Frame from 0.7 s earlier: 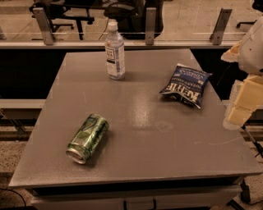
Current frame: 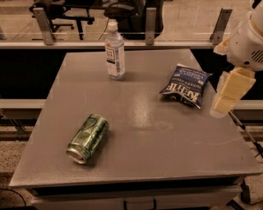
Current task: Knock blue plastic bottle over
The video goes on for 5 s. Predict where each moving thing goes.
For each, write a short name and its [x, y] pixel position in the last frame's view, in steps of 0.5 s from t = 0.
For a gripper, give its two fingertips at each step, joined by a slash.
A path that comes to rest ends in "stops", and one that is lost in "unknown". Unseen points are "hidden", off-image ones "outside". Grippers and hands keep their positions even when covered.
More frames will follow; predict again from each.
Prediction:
clear plastic bottle with white cap: [115, 52] [115, 52] [115, 52] [115, 52] [115, 52] [115, 52] [115, 52] [115, 52] [115, 51] [117, 49] [121, 47]
robot gripper: [216, 114]/[215, 104] [193, 95]/[193, 86] [171, 80]/[172, 73] [153, 73]/[155, 65] [139, 68]/[141, 60] [127, 64]/[129, 57] [117, 61]/[120, 54] [110, 59]/[113, 52] [110, 55]/[112, 50] [111, 52]/[113, 47] [115, 52]/[116, 47]

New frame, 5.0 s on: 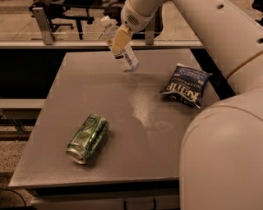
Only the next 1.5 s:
clear plastic bottle with white cap: [121, 47] [126, 54] [127, 61] [126, 63]
robot gripper: [115, 52]/[116, 47] [121, 59]/[122, 52] [125, 65]/[125, 57] [123, 68]/[124, 60]

